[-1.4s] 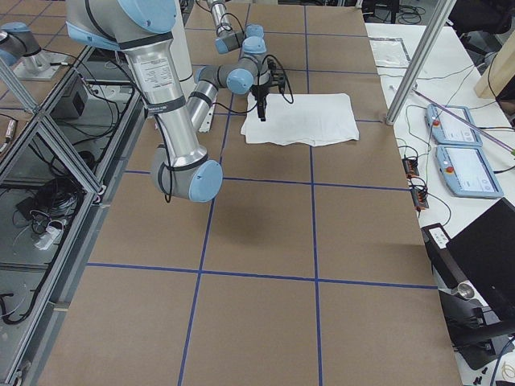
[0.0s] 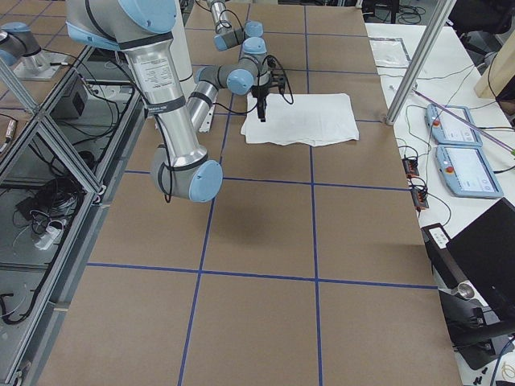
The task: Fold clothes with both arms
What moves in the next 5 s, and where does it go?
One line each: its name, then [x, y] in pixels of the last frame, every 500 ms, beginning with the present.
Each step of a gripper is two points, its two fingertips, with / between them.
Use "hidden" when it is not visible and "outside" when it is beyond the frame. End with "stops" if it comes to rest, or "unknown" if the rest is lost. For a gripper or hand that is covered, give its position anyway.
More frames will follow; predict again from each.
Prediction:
robot's right gripper: [264, 107]/[263, 122] [264, 107]/[263, 122] [256, 107]/[251, 121] [250, 111]/[241, 123] [252, 120]/[242, 130] [249, 125]/[239, 134] stops

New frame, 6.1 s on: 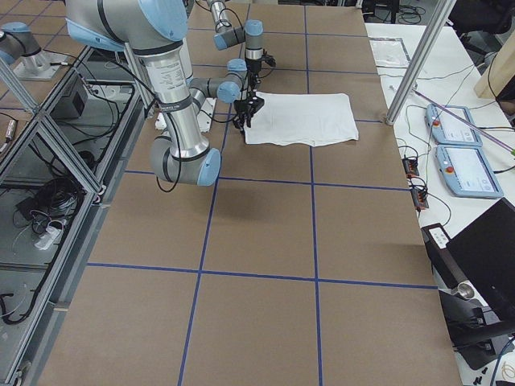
white cloth: [301, 119] [300, 119] [298, 119] [284, 118] [269, 118] [265, 117] [271, 117] [274, 118] [277, 119] stops
robot's left gripper: [253, 96]/[253, 96] [253, 96]/[253, 96] [252, 94]/[253, 95] [246, 86]/[246, 86] [223, 82]/[223, 82] [223, 77]/[223, 77] [247, 69]/[247, 69] [268, 73]/[268, 73] [284, 81]/[285, 81] [288, 88]/[289, 88] [290, 88]/[291, 88]
robot's right gripper: [248, 128]/[243, 134] [246, 130]/[245, 131] [247, 125]/[246, 126] [239, 116]/[239, 117] [218, 102]/[217, 103] [218, 100]/[217, 101] [243, 98]/[242, 99] [270, 103]/[269, 104] [283, 111]/[283, 112] [288, 114]/[287, 115] [291, 112]/[291, 113]

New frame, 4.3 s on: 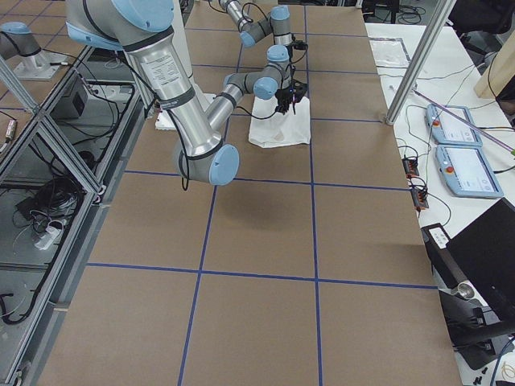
robot's left gripper: [288, 86]/[288, 86] [289, 88]/[289, 88] [293, 86]/[293, 86] [294, 86]/[295, 86] [294, 82]/[301, 85] [303, 71]/[311, 74] [319, 45]/[323, 50] [323, 14]/[323, 21] outside outside outside
robot's right gripper: [286, 114]/[286, 116] [289, 113]/[289, 114] [295, 110]/[294, 111] [297, 112]/[296, 113] [305, 104]/[297, 117] [315, 107]/[308, 122] [337, 138]/[335, 155] [340, 184]/[342, 205] [323, 221]/[328, 248] [310, 227]/[317, 255] [305, 230]/[308, 258]

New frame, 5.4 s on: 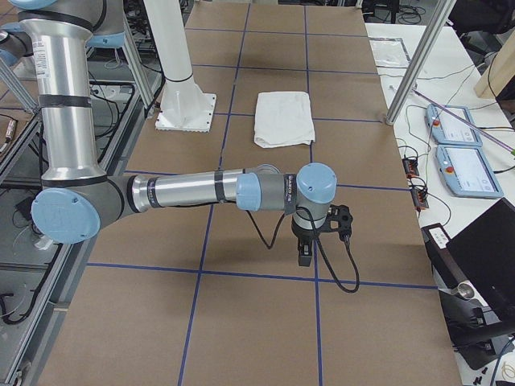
robot's right gripper: [302, 232]/[303, 261] [296, 234]/[295, 263] [289, 239]/[287, 267] [285, 242]/[283, 271] [285, 242]/[283, 270] [286, 241]/[284, 270] stops

